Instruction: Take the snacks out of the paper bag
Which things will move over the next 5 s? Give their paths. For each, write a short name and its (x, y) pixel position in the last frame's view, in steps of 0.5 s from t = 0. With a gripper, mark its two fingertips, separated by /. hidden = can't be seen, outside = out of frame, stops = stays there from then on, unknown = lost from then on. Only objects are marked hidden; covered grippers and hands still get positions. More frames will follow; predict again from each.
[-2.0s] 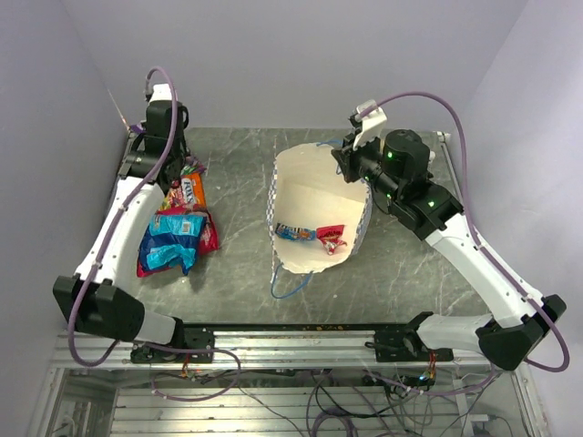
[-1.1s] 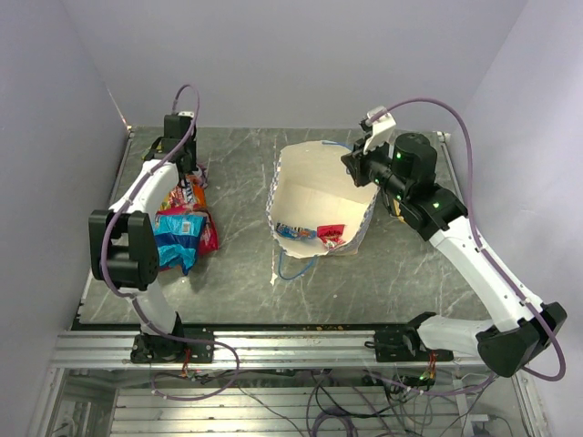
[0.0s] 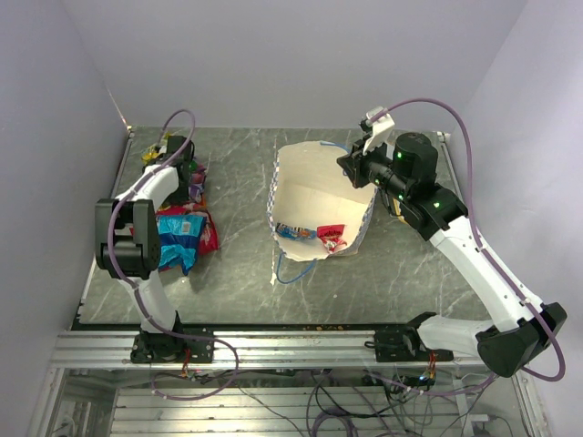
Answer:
checkered paper bag: (322, 202) (322, 202) (318, 222) (302, 246) (305, 245) (307, 243) (308, 242) (311, 239) (311, 239) (309, 234) (306, 228)
robot's left gripper: (149, 205)/(172, 203) (163, 187)/(191, 172) (189, 205)/(215, 192) (207, 234)/(227, 229) (219, 235)/(237, 232) (250, 241)/(270, 244) (275, 262)/(297, 279) (294, 246)/(308, 262) (294, 238)/(311, 256) (300, 221)/(317, 236) (304, 225)/(305, 225)
robot's right gripper: (339, 159)/(339, 159) (339, 160)/(339, 160) (346, 137)/(346, 137) (293, 222)/(293, 222) (309, 194)/(309, 194) (319, 184)/(319, 184) (321, 181)/(321, 181) (323, 176)/(323, 176) (320, 175)/(320, 175) (321, 176)/(321, 176) (314, 178)/(314, 178)

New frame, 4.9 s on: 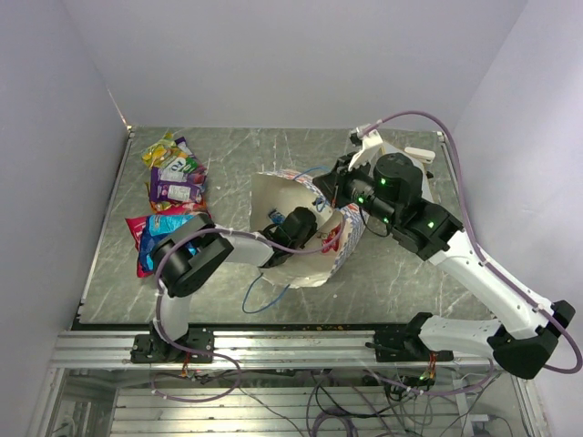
checkered paper bag: (306, 228) (306, 231) (304, 229) (303, 227) (302, 219) (307, 209) (312, 201) (312, 202) (309, 207) (312, 201) (313, 199)
blue M&M's packet: (288, 224) hidden (285, 247) (257, 183) (224, 146) hidden hidden hidden (189, 170) hidden (189, 169)
robot's left gripper: (303, 224)/(305, 226) (299, 233)/(299, 233) (291, 242)/(291, 242) (268, 180)/(268, 180) (212, 135)/(212, 135) (168, 140)/(168, 140) (175, 149)/(175, 149) (179, 149)/(181, 150) (167, 149)/(194, 154) (170, 155)/(200, 153) (187, 183)/(216, 177)
robot's right gripper: (315, 178)/(315, 178) (314, 174)/(314, 174) (315, 175)/(315, 175) (321, 178)/(321, 178) (310, 178)/(310, 178) (306, 178)/(306, 178) (326, 163)/(326, 163) (323, 162)/(323, 162) (312, 166)/(312, 166) (316, 162)/(316, 162) (345, 108)/(345, 108)

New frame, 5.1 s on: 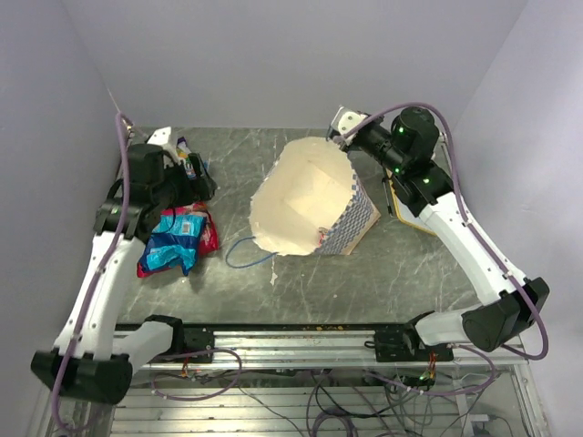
checkered paper bag: (313, 199) (301, 220) (289, 239) (294, 234) (296, 233) (299, 234) (300, 235) (303, 237) (297, 242) (289, 241) (311, 215)
small red snack packet: (325, 236) hidden hidden hidden hidden (322, 242) (326, 241) (330, 236) (328, 239) (313, 255) (297, 231)
robot's left gripper: (185, 191)/(215, 185) (184, 222)/(213, 218) (208, 247)/(228, 240) (230, 249)/(249, 248) (276, 260)/(294, 267) (299, 259)/(316, 266) (311, 240)/(335, 250) (320, 230)/(324, 232) (324, 240)/(324, 240) (303, 264)/(303, 264) (299, 239)/(299, 239)
robot's right gripper: (336, 110)/(336, 110) (291, 169)/(291, 169) (269, 204)/(269, 204) (291, 175)/(291, 175) (299, 171)/(299, 171) (297, 179)/(297, 179) (294, 176)/(294, 176) (301, 175)/(301, 175) (307, 175)/(307, 175) (317, 170)/(317, 170) (346, 104)/(346, 104)

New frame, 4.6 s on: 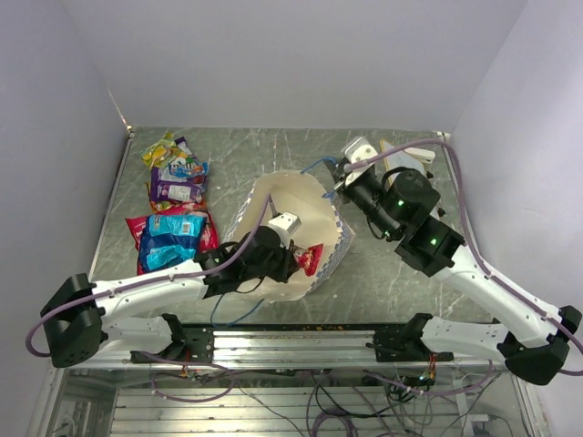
checkered paper bag: (291, 236) (319, 206) (314, 207) (302, 217) (301, 217) (300, 218) (302, 218) (304, 219) (305, 221) (280, 223) (277, 209)
small red snack packet: (308, 259) (292, 221) (267, 194) (253, 183) (224, 158) hidden (164, 173) stops
robot's left gripper: (298, 266)/(298, 266) (294, 224)/(294, 224) (255, 208)/(255, 208) (240, 189)/(240, 189) (219, 157)/(219, 157) (169, 164)/(169, 164) (159, 173)/(159, 173) (154, 179)/(171, 170) (151, 179)/(176, 163) (154, 176)/(179, 158) (161, 178)/(188, 161)
robot's right gripper: (326, 157)/(326, 157) (333, 106)/(333, 106) (294, 206)/(294, 206) (318, 175)/(318, 175) (316, 168)/(316, 168) (315, 183)/(315, 183) (319, 183)/(319, 183) (314, 174)/(314, 174) (298, 153)/(298, 153) (301, 133)/(301, 133) (337, 123)/(337, 123)

